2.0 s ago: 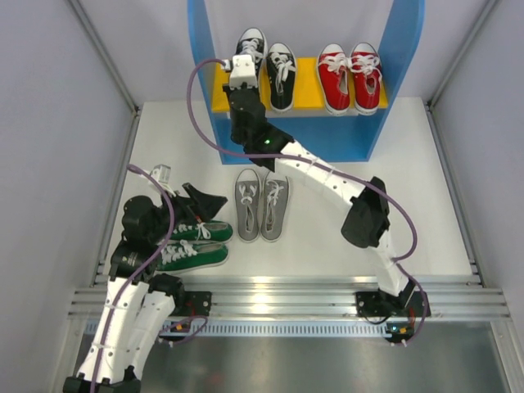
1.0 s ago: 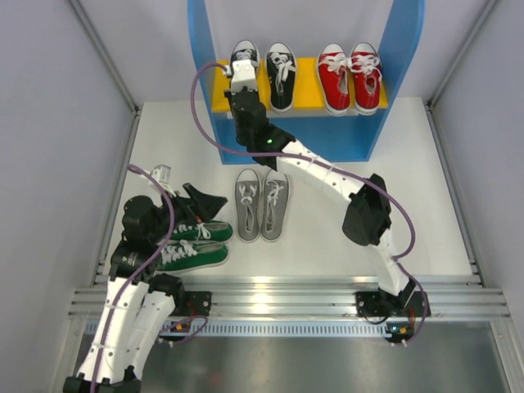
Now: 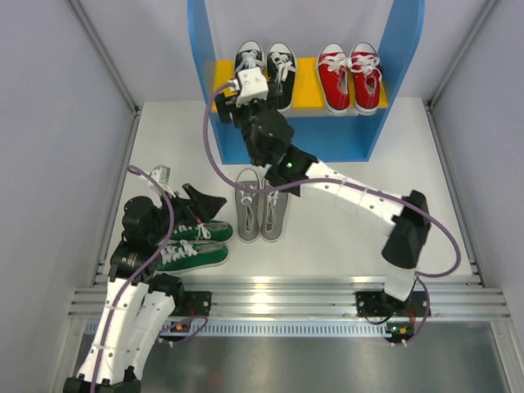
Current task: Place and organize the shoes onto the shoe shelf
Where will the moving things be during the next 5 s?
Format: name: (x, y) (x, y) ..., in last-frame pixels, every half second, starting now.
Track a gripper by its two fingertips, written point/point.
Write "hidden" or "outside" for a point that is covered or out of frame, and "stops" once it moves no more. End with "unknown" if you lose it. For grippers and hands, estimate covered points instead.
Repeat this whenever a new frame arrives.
gray sneaker: (275, 205) (275, 205) (275, 205) (275, 205) (275, 205) (288, 201) (320, 194) (330, 181) (339, 169) (340, 147) (344, 132)
right gripper: (219, 95)/(274, 85) (245, 172)/(292, 162) (257, 213)/(300, 205) (256, 222)/(295, 218) (265, 224)/(284, 223) (284, 222)/(293, 222) (318, 216)/(327, 216) (329, 200)/(338, 200) (340, 184)/(348, 183) (340, 166)/(348, 165) (340, 148)/(349, 147)

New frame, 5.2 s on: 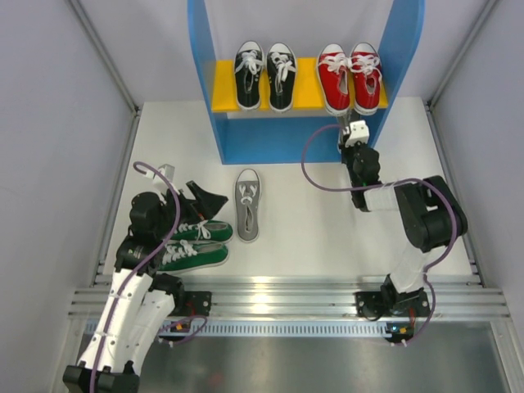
gray sneaker: (346, 128) (345, 130) (343, 134) (341, 137) stops
gray sneaker: (247, 205) (247, 205) (247, 205) (247, 205) (247, 205) (247, 205) (247, 205) (247, 205) (246, 204) (251, 207) (259, 214)
right gripper: (341, 142)/(350, 141) (341, 141)/(350, 140) (341, 142)/(350, 140) (341, 142)/(350, 140) (310, 170)/(320, 166) (271, 203)/(284, 196) (239, 229)/(255, 221) (239, 225)/(257, 222) (242, 223)/(252, 221) (253, 225)/(261, 221) (269, 229)/(276, 223)

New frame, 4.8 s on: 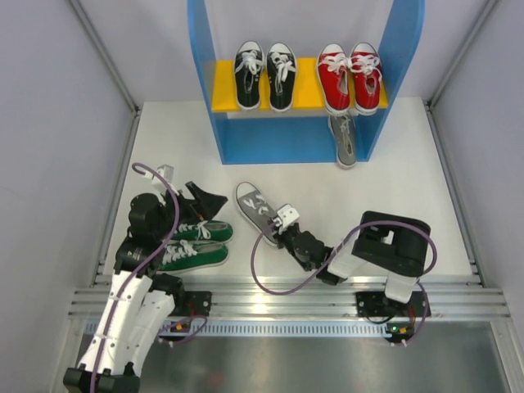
gray sneaker: (259, 214) (259, 214) (260, 214) (260, 214) (276, 214) (302, 186) (319, 159) (315, 144) (314, 139) stops
right gripper: (269, 228)/(276, 223) (269, 229)/(276, 223) (274, 232)/(281, 227) (271, 231)/(278, 225) (284, 227)/(291, 221) (307, 205)/(315, 200) (315, 172)/(324, 170) (312, 154)/(321, 153) (310, 145)/(319, 144) (311, 145)/(321, 143) (310, 142)/(322, 140)

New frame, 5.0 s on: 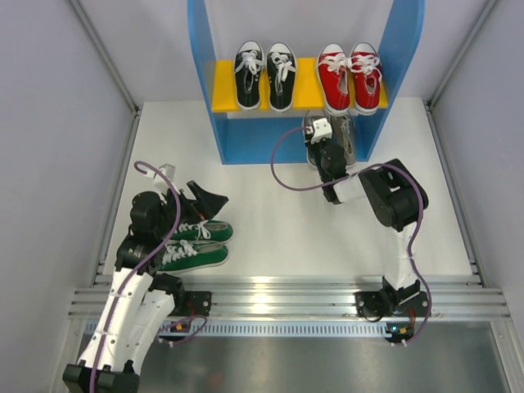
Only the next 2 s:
left gripper: (190, 182)/(228, 198) (190, 182)/(228, 198) (191, 179)/(229, 196) (190, 173)/(229, 191) (189, 167)/(230, 184)
right gripper: (309, 142)/(322, 140) (316, 150)/(339, 146) (304, 170)/(340, 159) (318, 193)/(346, 179) (333, 183)/(364, 176)

